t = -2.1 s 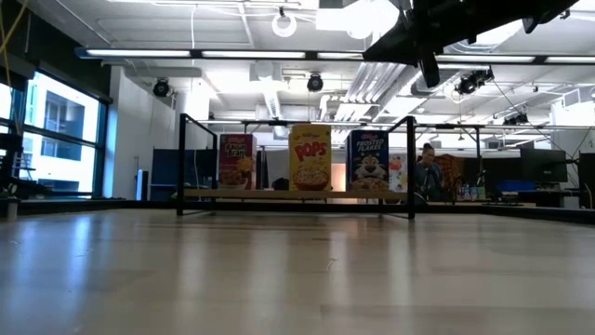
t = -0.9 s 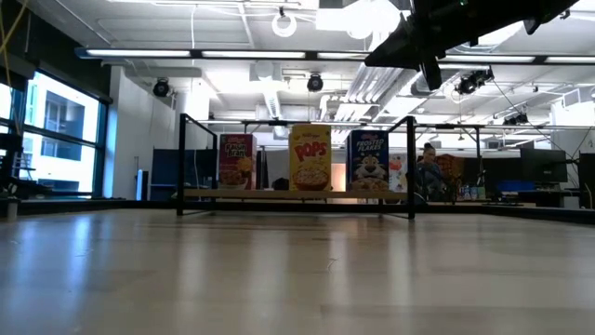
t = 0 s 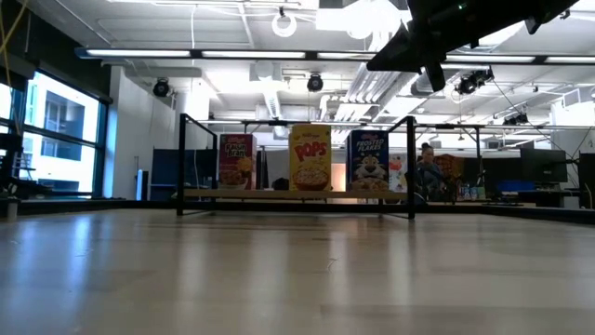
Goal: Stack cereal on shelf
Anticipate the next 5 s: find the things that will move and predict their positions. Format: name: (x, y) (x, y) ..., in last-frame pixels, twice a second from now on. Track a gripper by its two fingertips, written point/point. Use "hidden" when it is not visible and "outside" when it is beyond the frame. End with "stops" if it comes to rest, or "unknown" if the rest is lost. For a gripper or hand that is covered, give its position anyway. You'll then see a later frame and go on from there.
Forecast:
purple Raisin Bran cereal box: hidden hidden hidden (82, 73) (225, 81) (260, 79) (238, 127) (230, 149) (231, 153) (226, 156) (226, 156)
robot's left gripper: outside outside outside (52, 47)/(64, 29) (219, 73)/(226, 58) (242, 65)/(246, 55) (224, 110)/(227, 107) (219, 135)/(220, 135) (225, 135)/(224, 136) (225, 135)/(224, 136) (237, 115)/(238, 116)
robot's right gripper: (368, 67)/(368, 67) (368, 67)/(368, 67) (367, 66)/(367, 66) (363, 36)/(363, 36) outside outside stops

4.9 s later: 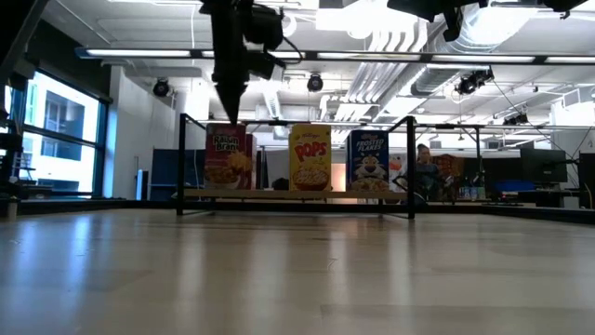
robot's left gripper: (231, 123)/(232, 124) (252, 73)/(259, 70) outside outside (209, 24)/(210, 18) (189, 46)/(189, 46) (172, 68)/(172, 68) (166, 57)/(166, 57) (165, 74)/(165, 74) (164, 90)/(164, 90) (165, 95)/(165, 95)
robot's right gripper: (387, 2)/(387, 2) (387, 4)/(387, 4) (384, 1)/(384, 1) (383, 3)/(383, 3) outside (378, 2)/(378, 2) outside outside outside outside (482, 23)/(482, 23)

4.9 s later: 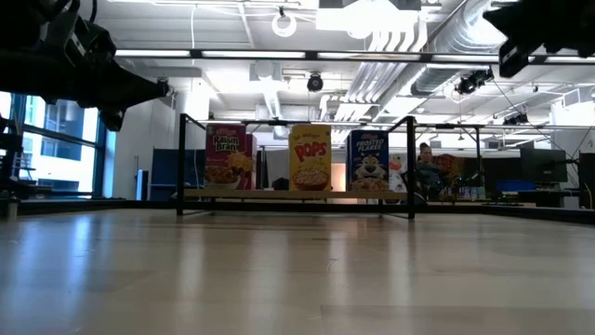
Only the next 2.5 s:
robot's left gripper: (165, 95)/(165, 95) (165, 95)/(165, 95) (165, 96)/(165, 95) (165, 96)/(165, 96) (158, 67)/(158, 66) (158, 67)/(158, 67)
robot's right gripper: (484, 14)/(484, 14) (467, 52)/(467, 52) (477, 76)/(477, 76) stops

